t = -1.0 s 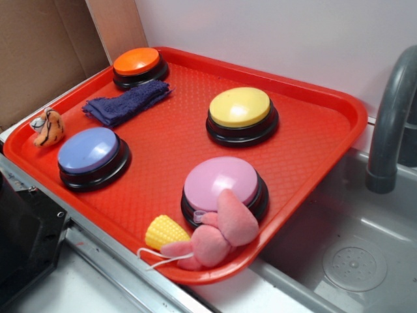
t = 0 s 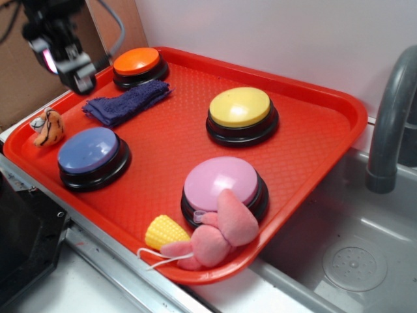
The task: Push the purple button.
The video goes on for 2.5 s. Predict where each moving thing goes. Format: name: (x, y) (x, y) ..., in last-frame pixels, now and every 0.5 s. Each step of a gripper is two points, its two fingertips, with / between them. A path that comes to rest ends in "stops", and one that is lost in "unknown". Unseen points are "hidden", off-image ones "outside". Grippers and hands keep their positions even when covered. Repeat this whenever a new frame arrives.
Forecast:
robot's right gripper: (64, 71)/(88, 87) (76, 126)/(103, 147) (68, 134)/(93, 157) (70, 122)/(97, 144) (49, 76)/(76, 93) (44, 69)/(72, 85)

